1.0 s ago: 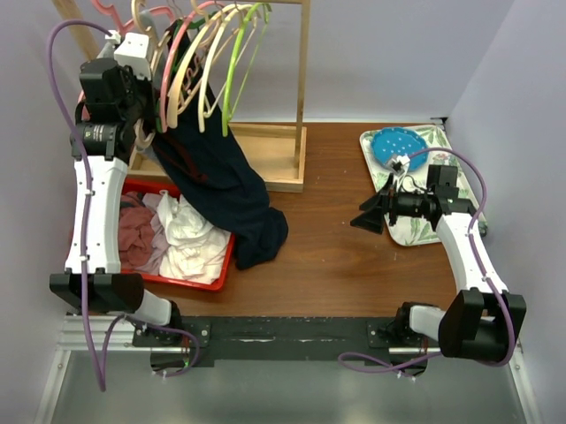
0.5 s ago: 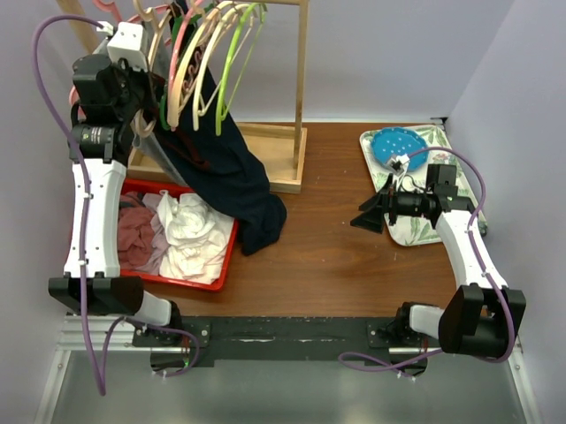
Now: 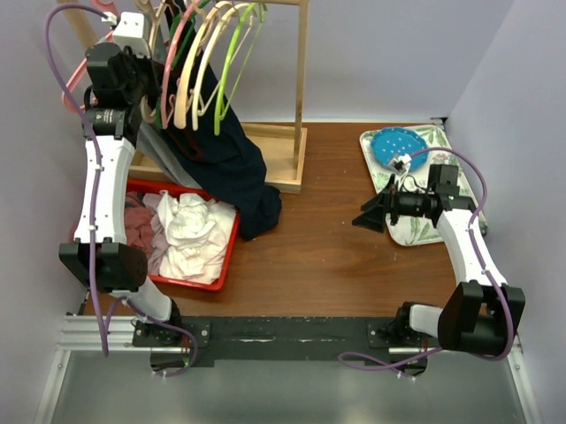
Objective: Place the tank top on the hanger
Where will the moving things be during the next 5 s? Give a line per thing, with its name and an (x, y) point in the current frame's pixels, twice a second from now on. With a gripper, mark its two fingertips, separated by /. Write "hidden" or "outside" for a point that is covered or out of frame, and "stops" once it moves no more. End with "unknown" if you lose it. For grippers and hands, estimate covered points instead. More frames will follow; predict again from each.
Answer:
navy tank top with maroon trim: (210, 140) (209, 140) (209, 140) (207, 142) (207, 143) (207, 143) (207, 143) (207, 143) (206, 143) (187, 131) (176, 120)
tan hanger: (157, 51) (151, 55) (152, 53) (150, 56) (153, 57) (153, 57) (153, 57) (153, 57) (153, 57) (146, 60) (134, 60)
grey tank top: (150, 105) (149, 106) (149, 106) (148, 106) (148, 106) (148, 106) (148, 106) (148, 106) (147, 105) (140, 99) (139, 92)
robot's left gripper: (151, 65)/(153, 65) (142, 69)/(144, 69) (147, 67)/(149, 67) (124, 63)/(145, 61) (65, 104)/(110, 91) (151, 185)/(186, 196) (204, 228)/(227, 230) (234, 223)/(256, 221) (237, 195)/(238, 195) (179, 159)/(179, 159) (160, 124)/(160, 124)
robot's right gripper: (352, 221)/(361, 208) (353, 221)/(361, 208) (356, 220)/(364, 207) (358, 219)/(367, 207) (361, 219)/(370, 207) (374, 209)/(393, 193) (373, 211)/(392, 198) (373, 212)/(391, 199) (372, 216)/(389, 202) stops

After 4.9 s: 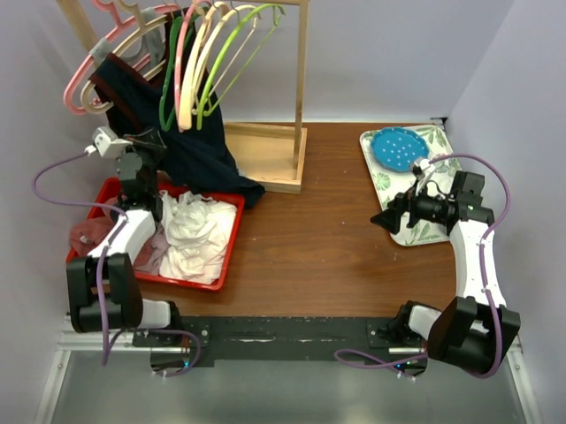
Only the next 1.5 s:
dark green hanger: (178, 65) (169, 64) (164, 64) (163, 63)
pink hanger: (187, 60) (175, 59) stops
peach hanger: (199, 62) (200, 61) (187, 57) (187, 57)
robot's left gripper: (153, 129)/(153, 129) (167, 146)/(179, 133) (159, 176)/(180, 163) (172, 190)/(200, 189)
robot's right gripper: (371, 218)/(388, 204) (371, 220)/(387, 206) (373, 218)/(390, 203) (407, 189)/(440, 186)

